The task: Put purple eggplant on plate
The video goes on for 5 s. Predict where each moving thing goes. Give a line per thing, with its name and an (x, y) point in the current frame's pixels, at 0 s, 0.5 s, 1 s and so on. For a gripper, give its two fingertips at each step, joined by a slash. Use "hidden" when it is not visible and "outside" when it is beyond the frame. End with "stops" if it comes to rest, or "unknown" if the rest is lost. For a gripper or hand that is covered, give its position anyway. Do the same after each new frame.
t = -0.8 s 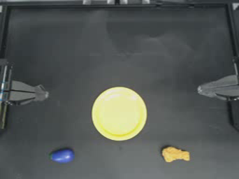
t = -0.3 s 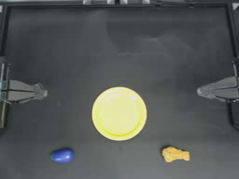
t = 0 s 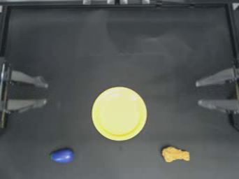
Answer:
purple eggplant: (62, 156) (62, 156) (62, 156) (62, 156) (62, 156) (62, 156) (62, 156) (62, 156) (68, 140) (76, 121) hidden
robot's left gripper: (45, 79)/(40, 109) (49, 83)/(43, 115) (55, 97)/(50, 125) (59, 114)/(55, 144) (62, 134)/(59, 164) (67, 145)/(64, 174) (71, 153)/outside (72, 156)/outside (72, 158)/outside (82, 128)/(82, 150) (103, 101)/(103, 123)
robot's right gripper: (196, 111)/(194, 85) (195, 112)/(192, 82) (194, 111)/(192, 82) (194, 110)/(191, 81) (193, 109)/(191, 80) (190, 109)/(188, 81) stops

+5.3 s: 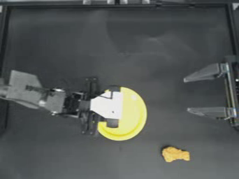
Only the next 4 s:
purple eggplant: hidden (115, 111) (117, 112) (120, 113) (119, 113) (119, 115) stops
robot's left gripper: (118, 102)/(116, 123) (125, 105)/(123, 124) (127, 108)/(125, 127) (129, 108)/(128, 127) (130, 105)/(128, 129) (131, 93)/(129, 118) (119, 83)/(118, 110) (109, 82)/(107, 112) unknown

